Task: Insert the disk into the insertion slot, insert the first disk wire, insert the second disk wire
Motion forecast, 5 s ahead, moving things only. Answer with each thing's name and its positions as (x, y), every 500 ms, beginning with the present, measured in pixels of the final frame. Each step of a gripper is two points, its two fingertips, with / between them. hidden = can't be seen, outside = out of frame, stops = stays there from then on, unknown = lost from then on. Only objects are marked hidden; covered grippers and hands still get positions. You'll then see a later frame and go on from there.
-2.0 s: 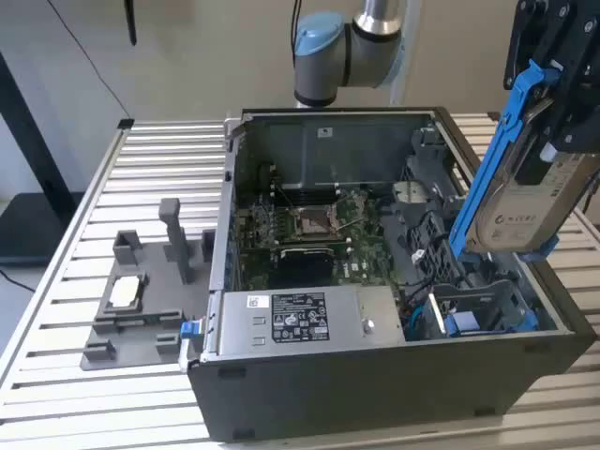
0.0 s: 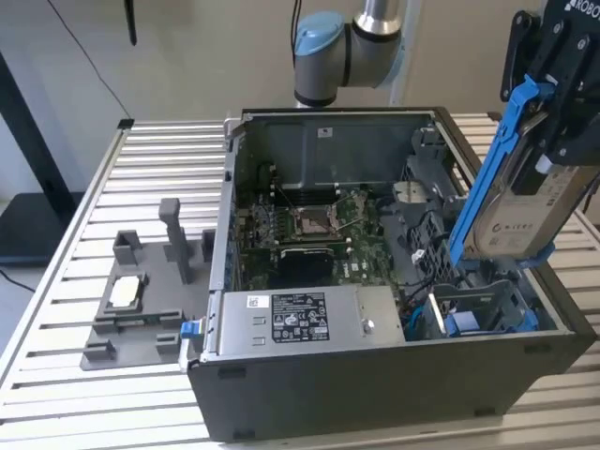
hard disk in blue caddy: (533, 180) (531, 187) (528, 193) (525, 200) (523, 206) (520, 212) (517, 219) (513, 226) (510, 233) (508, 238) (506, 243)
black Robotiq gripper: (517, 176)/(524, 192) (514, 183)/(521, 198) (511, 189)/(519, 205) (508, 195)/(516, 211) (506, 202)/(513, 218) (503, 208)/(511, 224) (500, 215)/(507, 231) (496, 223)/(504, 238) (494, 229)/(502, 245) (492, 234)/(500, 250) (489, 240)/(497, 256)

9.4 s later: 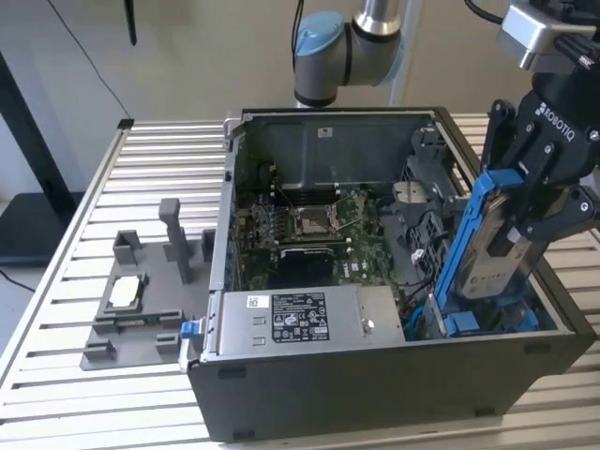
hard disk in blue caddy: (505, 242) (505, 240) (504, 239) (504, 237) (506, 237) (508, 236) (508, 239) (506, 243) (508, 236) (512, 226) (516, 216)
black Robotiq gripper: (490, 237)/(498, 253) (490, 235)/(498, 251) (490, 233)/(498, 248) (491, 231)/(498, 246) (493, 230)/(500, 246) (495, 230)/(503, 246) (494, 233)/(502, 249) (492, 238)/(499, 254) (495, 231)/(502, 247) (499, 220)/(507, 236) (503, 210)/(511, 226)

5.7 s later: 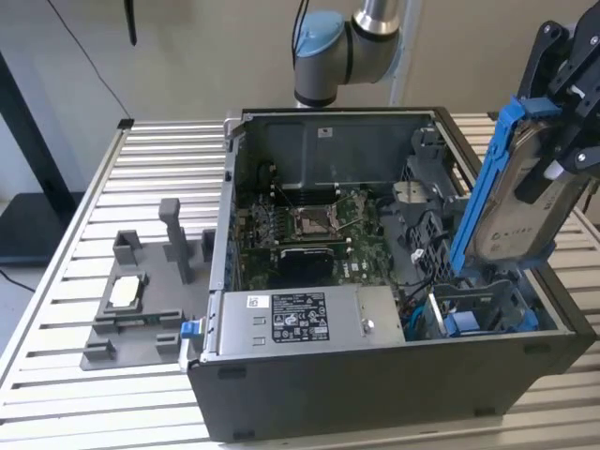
hard disk in blue caddy: (528, 188) (527, 196) (525, 202) (523, 207) (524, 213) (521, 220) (514, 225) (509, 230) (507, 236) (505, 242) (502, 247)
black Robotiq gripper: (517, 183)/(525, 199) (515, 192)/(523, 208) (513, 198)/(521, 214) (511, 202)/(518, 218) (511, 209)/(518, 225) (507, 215)/(514, 231) (500, 219)/(508, 235) (496, 224)/(504, 240) (493, 230)/(501, 246) (490, 236)/(498, 252) (487, 242)/(495, 258)

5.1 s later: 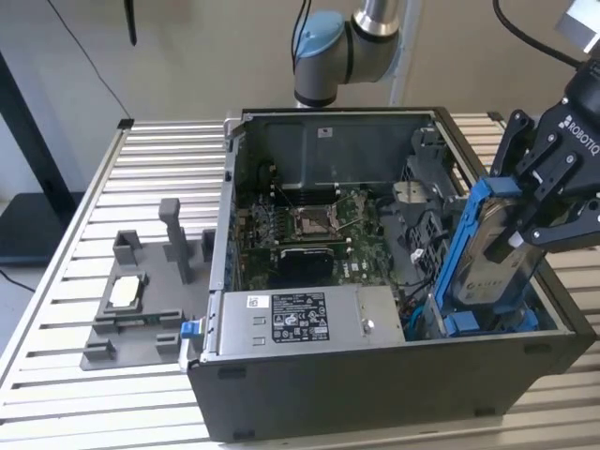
hard disk in blue caddy: (502, 248) (501, 255) (495, 270) (474, 314) (465, 331) stops
black Robotiq gripper: (487, 243)/(494, 259) (485, 249)/(492, 265) (483, 255)/(491, 273) (477, 250)/(491, 277) (477, 243)/(492, 273) (477, 237)/(492, 267) (477, 233)/(490, 263) (478, 234)/(491, 264) (477, 235)/(490, 265) (472, 234)/(487, 262) (475, 228)/(489, 257)

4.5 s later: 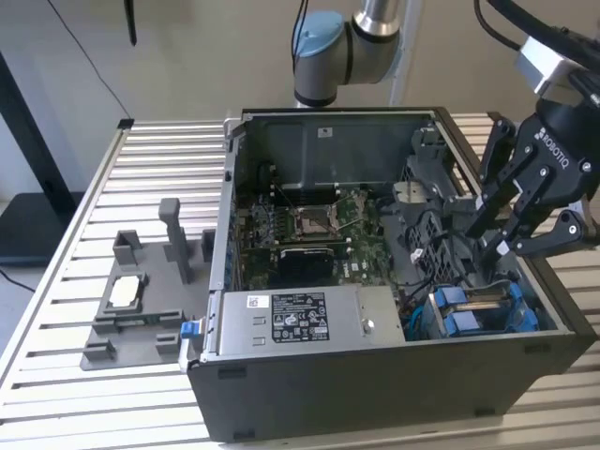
black Robotiq gripper: (472, 234)/(487, 262) (475, 228)/(489, 257) (478, 222)/(492, 251) (481, 217)/(495, 246) (484, 213)/(498, 240) (487, 208)/(502, 236) (492, 207)/(506, 235) (492, 208)/(506, 235) (491, 209)/(505, 237) (493, 210)/(504, 233) (494, 215)/(501, 229)

